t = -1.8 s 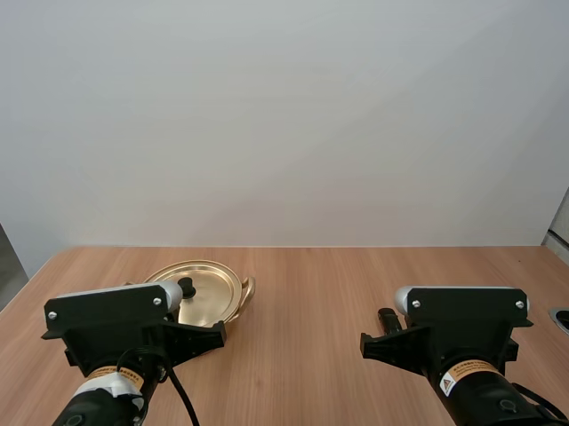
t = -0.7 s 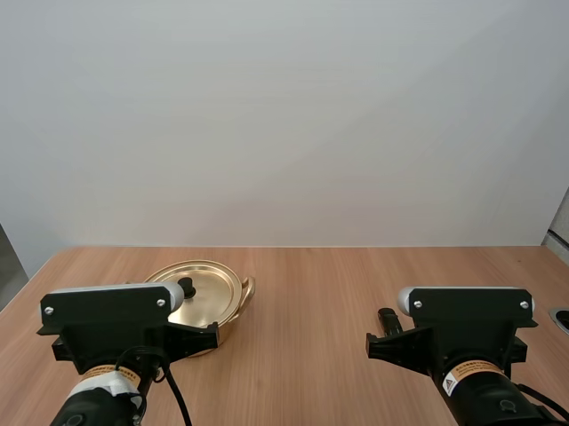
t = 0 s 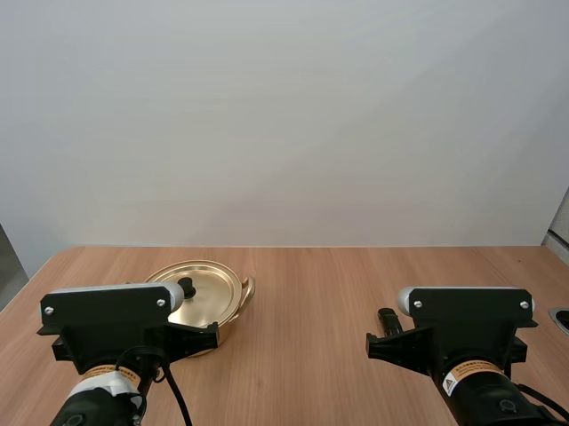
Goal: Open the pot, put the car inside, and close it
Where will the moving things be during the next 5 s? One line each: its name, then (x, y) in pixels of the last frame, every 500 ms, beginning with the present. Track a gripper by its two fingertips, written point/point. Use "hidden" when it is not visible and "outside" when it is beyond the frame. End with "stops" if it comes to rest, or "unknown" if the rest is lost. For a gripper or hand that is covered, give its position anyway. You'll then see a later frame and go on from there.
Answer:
robot's left gripper: (159, 303)/(164, 303) (159, 303)/(164, 303) (159, 303)/(164, 303) (160, 303)/(164, 303) (115, 184)/(121, 184) (101, 135)/(102, 135) (152, 154)/(152, 154) (177, 207)/(177, 207) (187, 242)/(190, 243) (170, 252)/(207, 261) (169, 277)/(204, 286)
robot's right gripper: (423, 315)/(423, 315) (423, 315)/(423, 315) (423, 315)/(423, 315) (423, 314)/(423, 314) (431, 250)/(431, 250) (476, 177)/(476, 177) (450, 244)/(450, 244) (438, 252)/(438, 252) stops

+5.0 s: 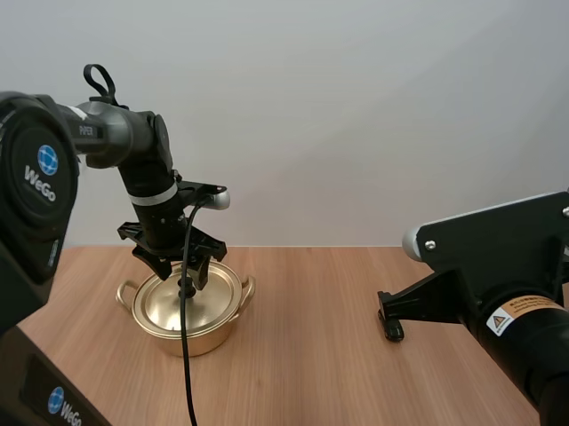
gold pot lid with black knob: (188, 299) (188, 299) (188, 299) (188, 299) (188, 299) (188, 277) (188, 221) hidden hidden hidden hidden
robot's left gripper: (169, 277)/(204, 286) (171, 282)/(205, 291) (171, 283)/(205, 291) (170, 283)/(204, 292) (175, 284)/(198, 291) (180, 282)/(194, 286) (178, 204)/(194, 209) outside outside outside outside
robot's right gripper: (438, 252)/(438, 252) (438, 252)/(438, 252) (438, 252)/(438, 252) (438, 252)/(438, 252) (438, 252)/(438, 252) (437, 253)/(437, 253) (437, 253)/(437, 253) (437, 253)/(437, 253) (432, 226)/(432, 226) (421, 197)/(421, 197) (404, 251)/(406, 250)

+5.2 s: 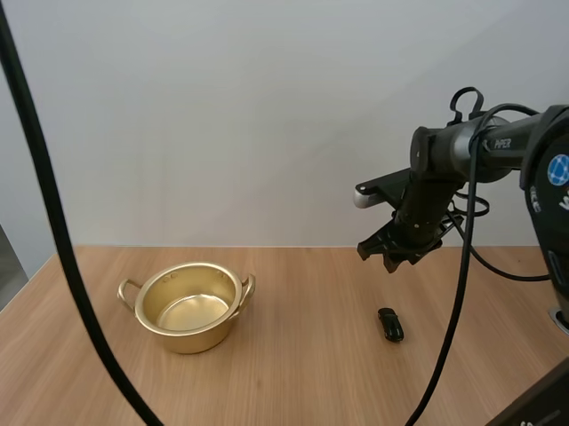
black toy car: (390, 325) (390, 325) (390, 325) (390, 325) (392, 324) (381, 293) (328, 218) (246, 221) (214, 270) (197, 299) (197, 305)
robot's right gripper: (388, 267)/(412, 258) (377, 277)/(410, 268) (372, 315)/(404, 307) (374, 324)/(405, 315) (380, 327)/(397, 322) (375, 298)/(392, 292) (305, 206)/(321, 200) (215, 221)/(230, 210) (178, 300)/(191, 285) (185, 311)/(195, 295) (185, 312)/(195, 297)

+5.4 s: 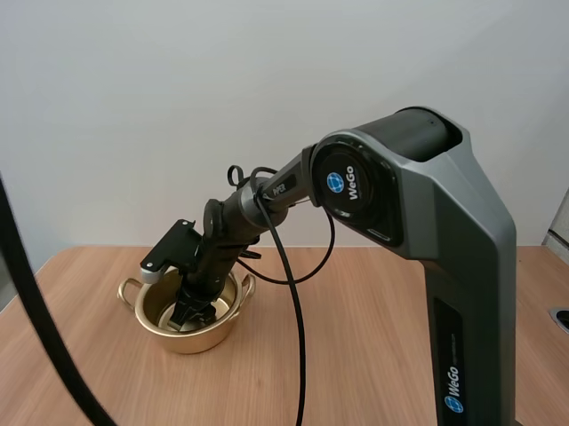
robot's right gripper: (185, 315)/(196, 300) (183, 314)/(197, 295) (174, 304)/(196, 275) (172, 203)/(202, 176) (312, 19)/(367, 15) (431, 32)/(449, 32) (441, 68)/(441, 68) (462, 145)/(462, 145) (447, 196)/(447, 196) (441, 164)/(441, 164) (456, 152)/(456, 152)

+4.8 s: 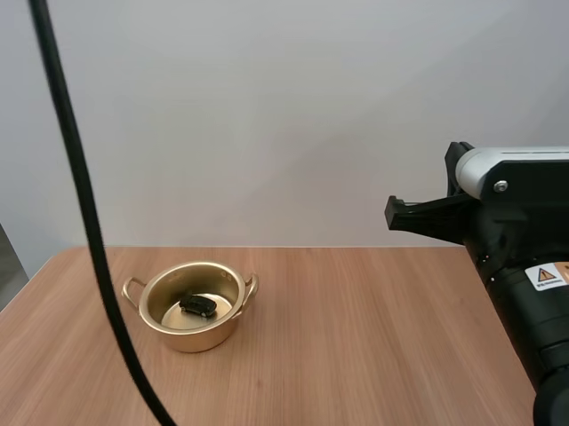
gold pot lid with black knob: hidden (160, 94) (185, 202) (193, 245) (193, 272) (189, 283) (188, 292) stops
robot's left gripper: outside (140, 85)/(163, 94) (171, 192)/(189, 198) (181, 233)/(197, 237) (183, 264)/(198, 267) (179, 270)/(194, 275) (180, 282)/(195, 286) (180, 283)/(195, 287) (174, 282)/(202, 289) (162, 186)/(196, 187) (110, 84)/(155, 82)

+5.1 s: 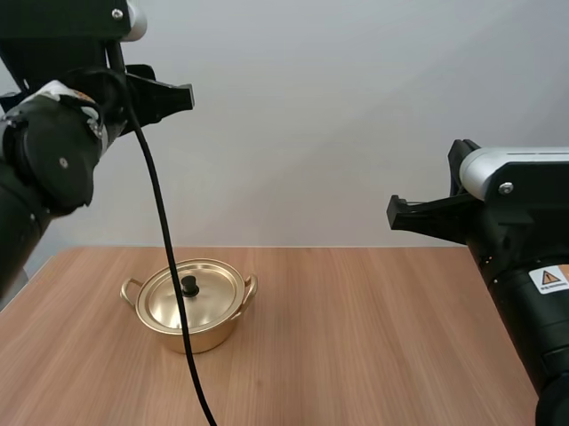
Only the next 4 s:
robot's left gripper: (101, 85)/(148, 83) (113, 168)/(155, 166) (133, 244)/(170, 246) (156, 287)/(189, 287) (156, 308)/(188, 306) (157, 304)/(185, 302) (160, 304)/(183, 303) (171, 303)/(171, 303) (171, 303)/(171, 303)

